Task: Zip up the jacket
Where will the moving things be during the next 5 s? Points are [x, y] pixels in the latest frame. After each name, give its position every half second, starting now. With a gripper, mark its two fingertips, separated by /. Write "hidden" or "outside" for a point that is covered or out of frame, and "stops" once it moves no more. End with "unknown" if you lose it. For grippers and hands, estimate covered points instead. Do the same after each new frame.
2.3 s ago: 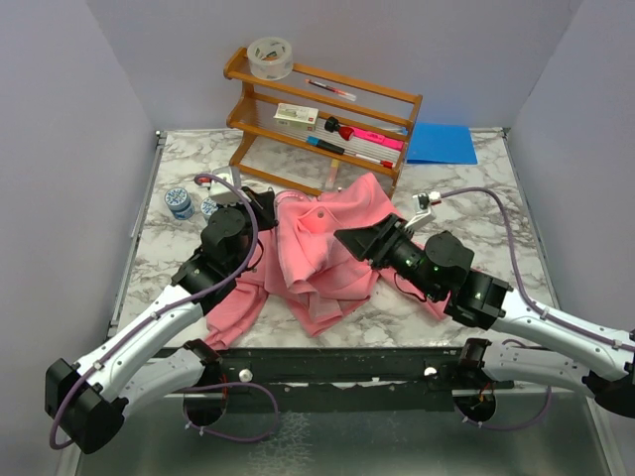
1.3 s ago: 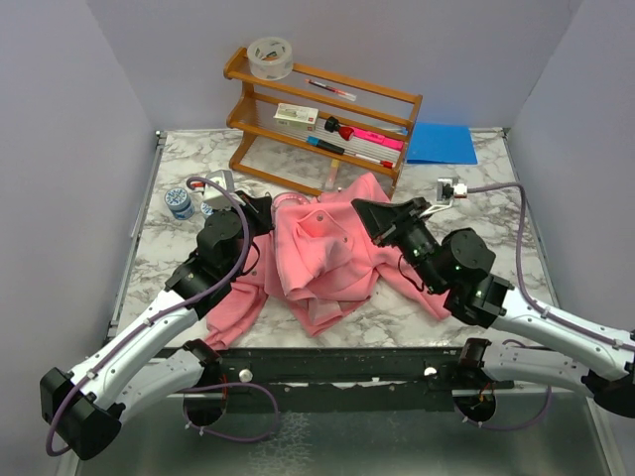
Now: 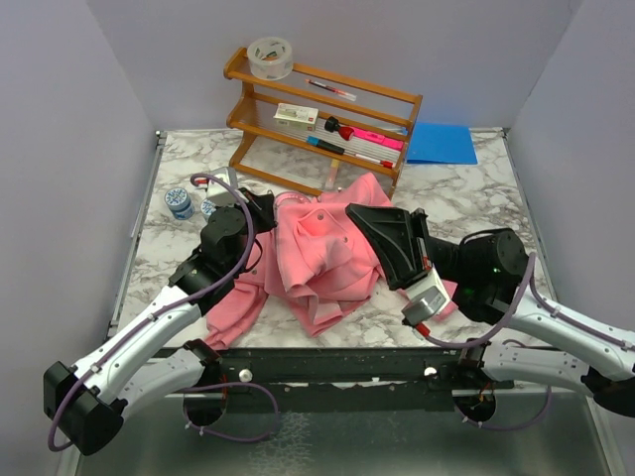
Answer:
pink jacket: [322, 257] [325, 258] [327, 260] [329, 261] [331, 263] [333, 264] [335, 271] [338, 274] [343, 271] stops
robot's left gripper: [269, 194]/[269, 194] [269, 193]/[269, 193] [268, 192]/[268, 192] [271, 193]/[271, 193] [273, 195]/[273, 195] [300, 208]/[300, 208] [301, 204]/[301, 204] [293, 229]/[319, 227] [305, 281]/[328, 287] [330, 315]/[363, 321] [332, 287]/[334, 287]
robot's right gripper: [348, 208]/[348, 208] [335, 203]/[353, 166] [292, 259]/[318, 232] [272, 267]/[305, 248] [299, 265]/[299, 265] [329, 289]/[329, 289] [375, 319]/[375, 319] [352, 327]/[373, 316] [366, 227]/[384, 228] [366, 210]/[383, 210] [370, 217]/[390, 217]

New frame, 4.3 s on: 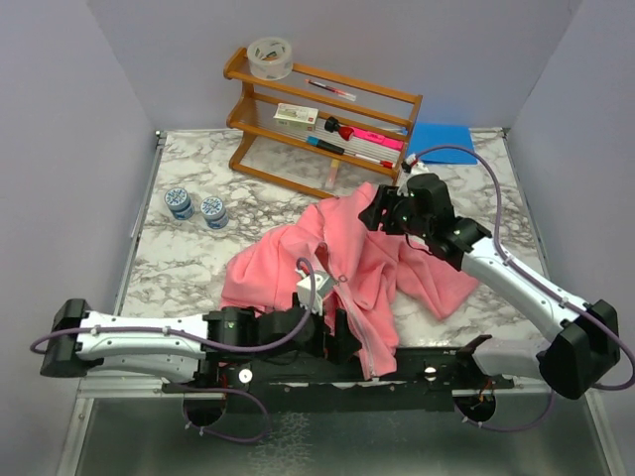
pink jacket: [346, 269] [346, 269] [345, 270] [343, 268] [341, 266] [339, 264] [337, 262] [335, 260] stops
robot's left gripper: [331, 327]/[360, 340] [335, 295]/[362, 295] [297, 270]/[297, 270] [293, 278]/[294, 278] [284, 224]/[285, 224] [320, 121]/[321, 122] [274, 246]/[275, 247] [277, 249]/[277, 249] [280, 254]/[280, 255] [272, 265]/[272, 265] [270, 265]/[270, 266]
robot's right gripper: [360, 217]/[378, 219] [369, 216]/[387, 216] [358, 212]/[382, 212] [340, 203]/[347, 204] [391, 160]/[391, 160] [484, 131]/[484, 131] [425, 238]/[447, 246] [375, 212]/[379, 212] [359, 302]/[369, 304] [370, 207]/[399, 212] [369, 231]/[395, 242]

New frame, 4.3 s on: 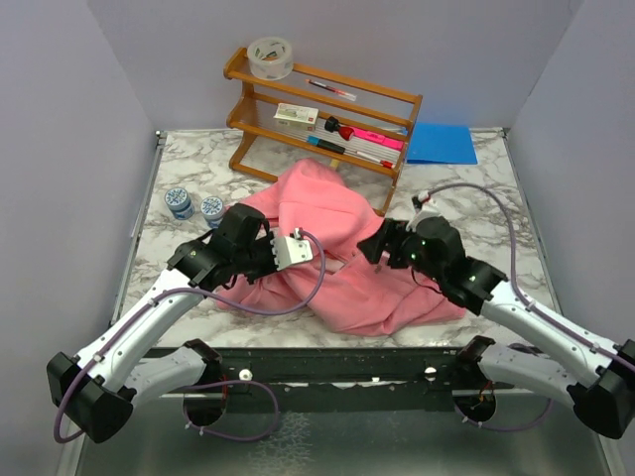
robot's left gripper: [275, 263]/[275, 263] [271, 265]/[271, 266] [269, 267]/[269, 268] [269, 265]/[269, 265] [278, 262]/[278, 263] [278, 259]/[278, 260] [278, 259]/[278, 260] [277, 259]/[277, 260] [277, 258]/[277, 258] [288, 260]/[288, 261] [307, 257]/[307, 258]
robot's right gripper: [360, 245]/[384, 247] [372, 222]/[401, 229] [367, 227]/[380, 235] [416, 188]/[416, 188] [419, 203]/[441, 211] [383, 248]/[398, 247] [377, 256]/[395, 256] [384, 269]/[384, 269] [419, 272]/[419, 272] [430, 232]/[442, 236] [357, 259]/[362, 252]

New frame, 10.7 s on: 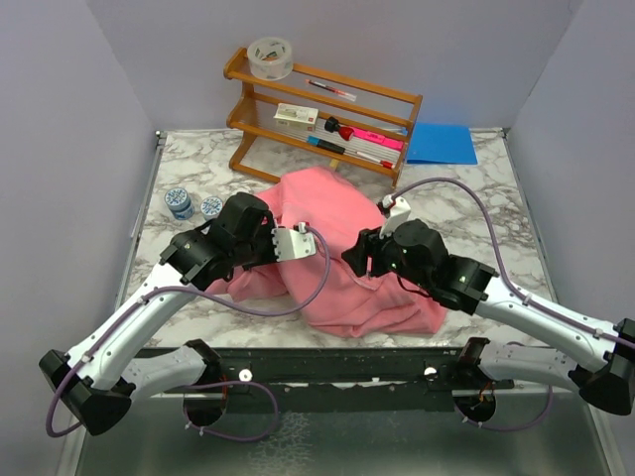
robot's right gripper: [344, 255]/[361, 248] [330, 243]/[343, 244] [321, 247]/[327, 252] [316, 250]/[320, 257] [318, 252]/[318, 255] [321, 253]/[322, 257] [316, 258]/[319, 265] [309, 251]/[308, 257] [312, 252]/[310, 255] [321, 256]/[319, 258] [327, 252]/[326, 254]

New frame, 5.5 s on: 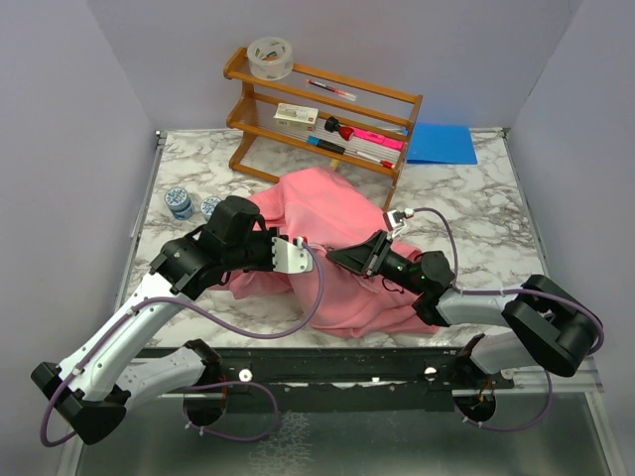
pink jacket: [334, 258] [335, 258] [336, 258] [336, 258] [337, 257] [337, 257] [337, 257] [328, 251] [286, 247] [298, 249] [298, 249]
robot's left gripper: [277, 245]/[277, 246] [277, 245]/[277, 246] [277, 245]/[277, 246] [279, 245]/[279, 246] [279, 245]/[279, 246] [280, 244]/[280, 245] [275, 234]/[275, 235] [258, 204]/[259, 204] [235, 173]/[236, 174] [270, 188]/[271, 189] [273, 190]/[273, 191]
robot's right gripper: [327, 253]/[326, 253] [327, 249]/[327, 249] [327, 236]/[327, 236] [327, 236]/[328, 235] [330, 231]/[331, 231] [332, 223]/[332, 223] [349, 238]/[349, 238] [371, 246]/[371, 246] [391, 249]/[394, 249] [323, 244]/[337, 223] [294, 245]/[300, 223]

